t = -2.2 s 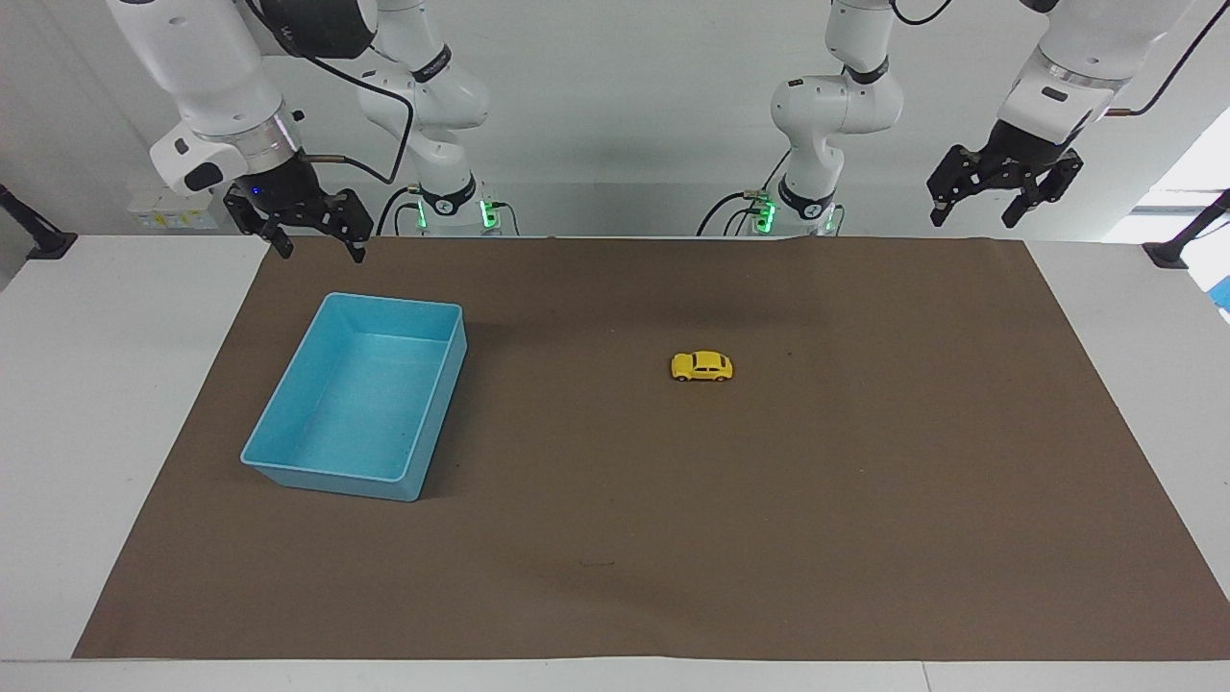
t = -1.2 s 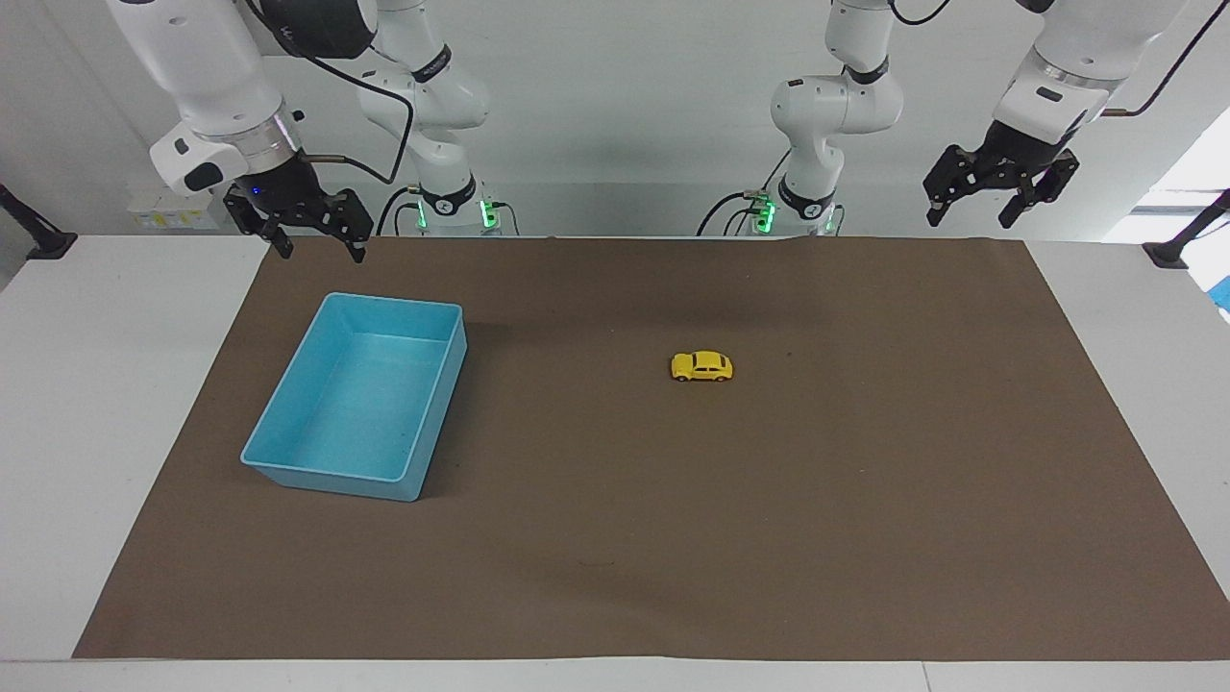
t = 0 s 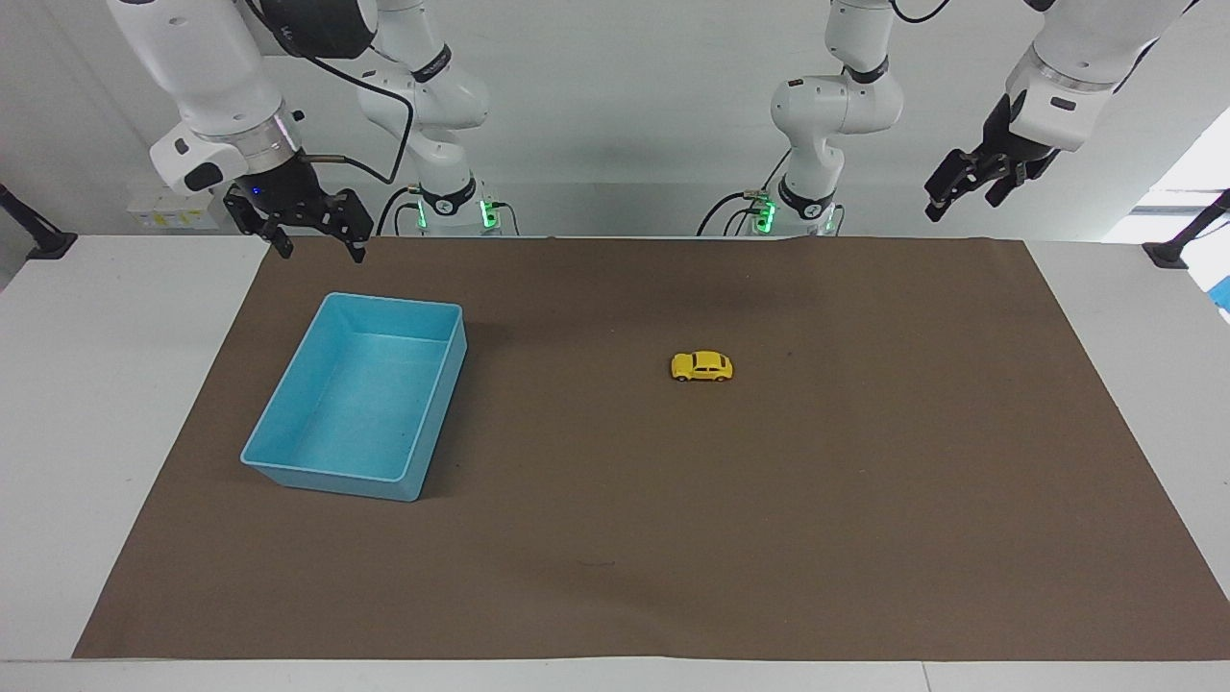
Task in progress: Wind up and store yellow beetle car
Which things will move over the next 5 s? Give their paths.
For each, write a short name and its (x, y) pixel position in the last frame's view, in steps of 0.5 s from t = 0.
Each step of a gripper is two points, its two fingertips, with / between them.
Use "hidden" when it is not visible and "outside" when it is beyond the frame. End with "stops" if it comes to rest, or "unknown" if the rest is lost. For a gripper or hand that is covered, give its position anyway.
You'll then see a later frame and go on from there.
robot's left gripper: (937, 215)/(992, 201) (942, 219)/(986, 194) (946, 222)/(971, 184) (948, 229)/(949, 183) (926, 267)/(910, 220) (873, 296)/(850, 252) (808, 329)/(784, 285) (747, 357)/(727, 315) (714, 365)/(693, 326) (711, 375)/(690, 337) (714, 384)/(693, 349)

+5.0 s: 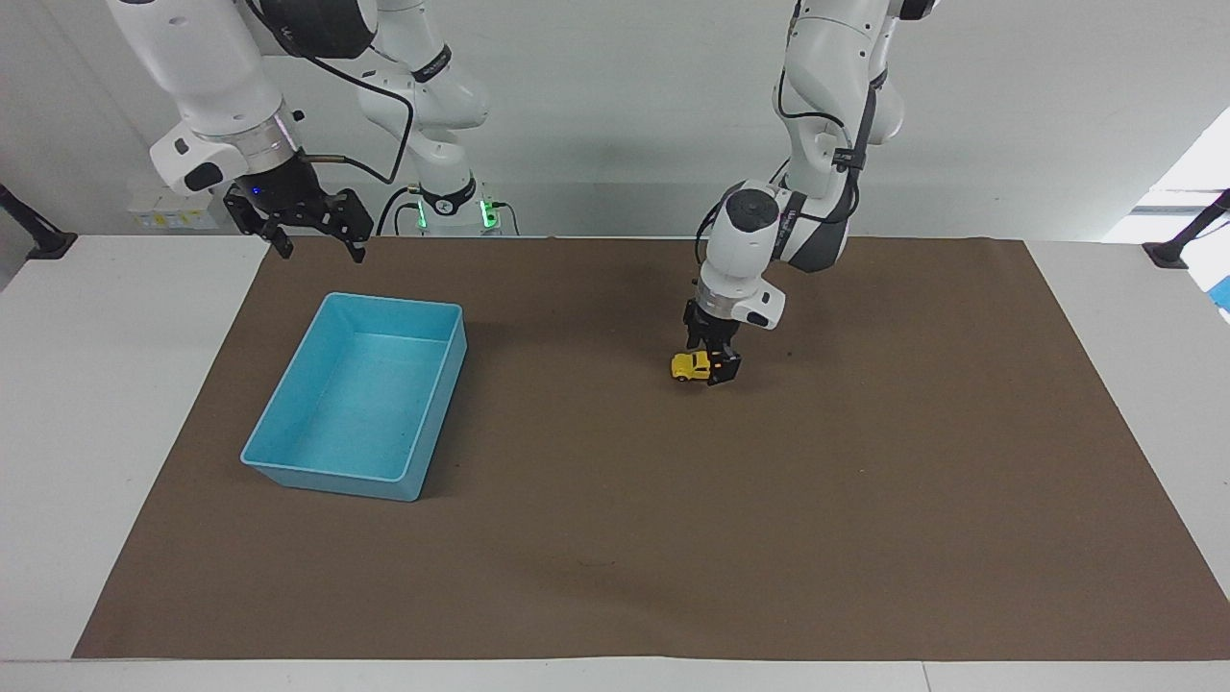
yellow beetle toy car: (701, 365) (707, 371) (716, 371) (738, 366) (765, 359) (765, 359) (686, 386) (514, 445) (459, 471) stops
robot's left gripper: (715, 384)/(693, 349) (711, 379)/(699, 362) (720, 378)/(708, 361) (759, 371)/(746, 354) (776, 368)/(763, 351) (787, 375)/(767, 350) (803, 387)/(774, 350) (811, 391)/(781, 353) (817, 397)/(790, 359) (848, 412)/(819, 372) (876, 422)/(855, 379)
robot's right gripper: (290, 252)/(358, 257) (290, 252)/(358, 257) (290, 252)/(358, 257) (290, 252)/(358, 257) (290, 252)/(358, 257) (290, 252)/(358, 257) (290, 252)/(358, 257) (290, 252)/(358, 257) (286, 256)/(353, 261) (306, 300)/(370, 306) (331, 314)/(387, 332)

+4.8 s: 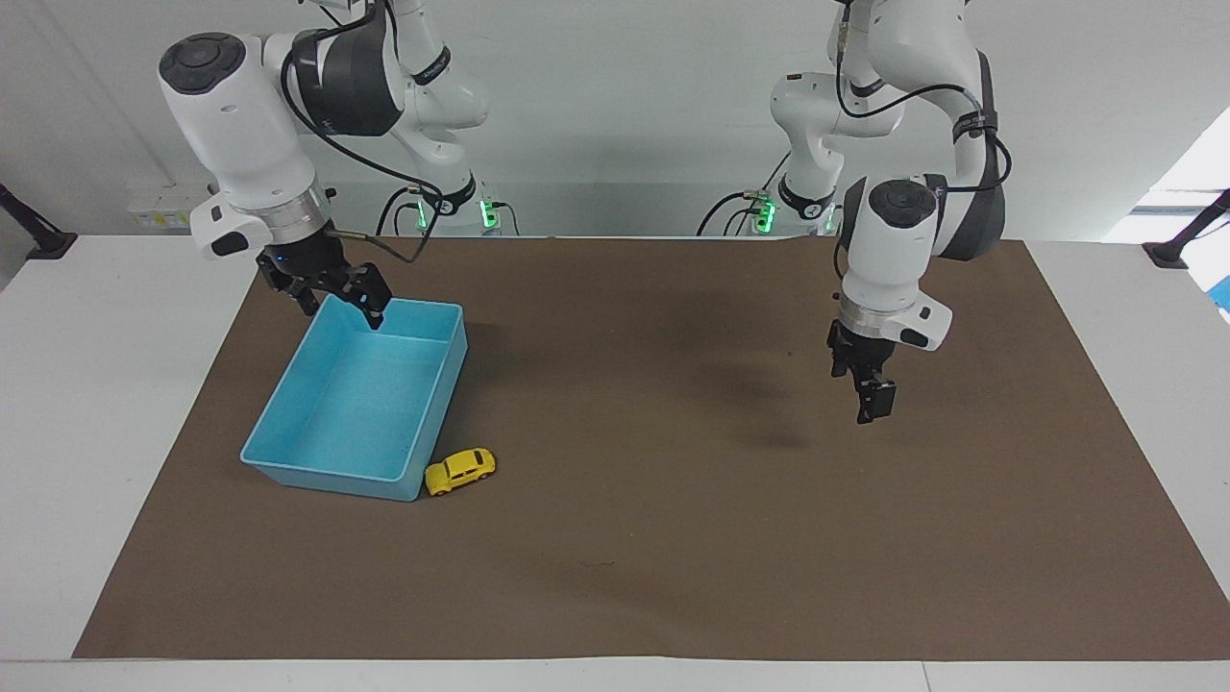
yellow beetle toy car: (459, 471) (459, 471) (459, 471) (459, 471) (459, 471) (459, 471) (459, 471) (459, 471) (460, 470) (469, 464) (493, 439)
robot's left gripper: (866, 418)/(839, 377) (900, 422)/(886, 379) (892, 390)/(911, 349) (897, 363)/(939, 333) (894, 333)/(951, 318) (932, 295)/(993, 288) (958, 249)/(1025, 247) (959, 246)/(1025, 244) (954, 241)/(1021, 241) (945, 237)/(1012, 238) (956, 237)/(1022, 237)
robot's right gripper: (315, 310)/(375, 323) (350, 315)/(400, 339) (372, 326)/(410, 360) (409, 357)/(431, 399) (447, 371)/(456, 417) (459, 379)/(458, 427) (472, 400)/(469, 449) (460, 425)/(465, 473) (457, 443)/(464, 487) (469, 450)/(475, 474) (493, 423)/(499, 447)

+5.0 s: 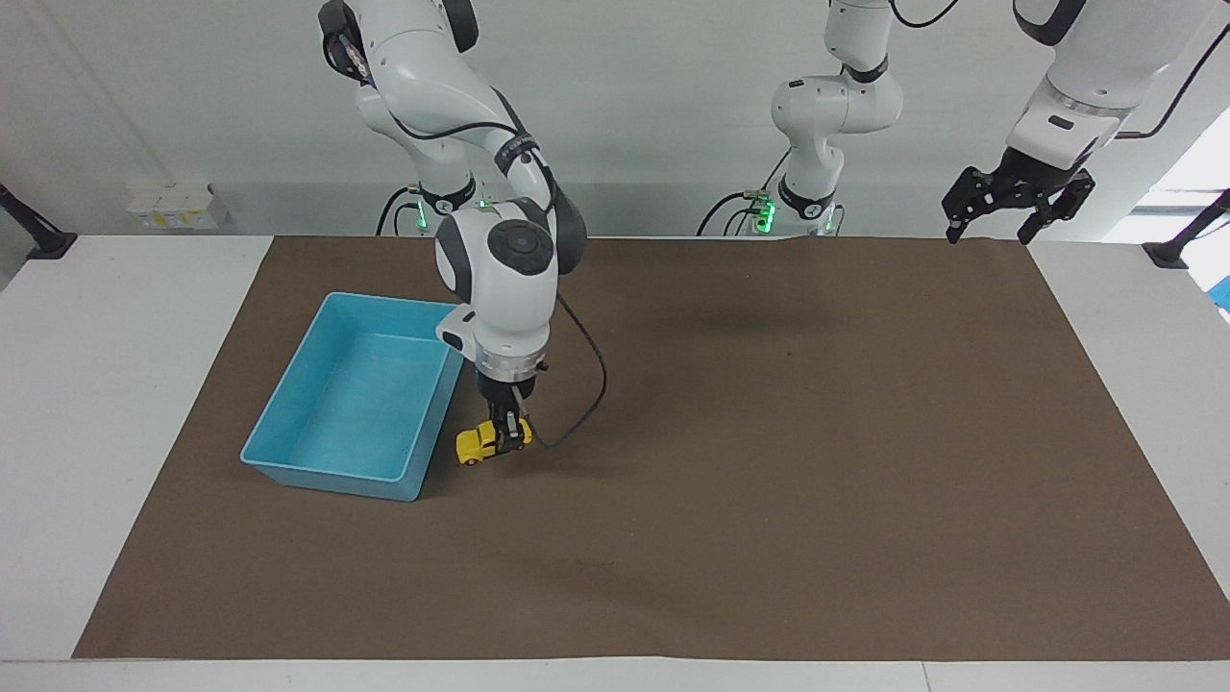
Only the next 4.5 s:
yellow beetle toy car: (494, 440) (450, 395) (414, 389) (399, 394) (362, 379) (367, 379) (381, 382) stops
robot's right gripper: (494, 424)/(500, 448) (450, 376)/(450, 402) (411, 371)/(423, 395) (396, 377)/(417, 392) (355, 364)/(380, 371) (365, 368)/(390, 371) (352, 368)/(395, 372) (311, 347)/(369, 354) (287, 297)/(349, 305) (272, 239)/(338, 247)

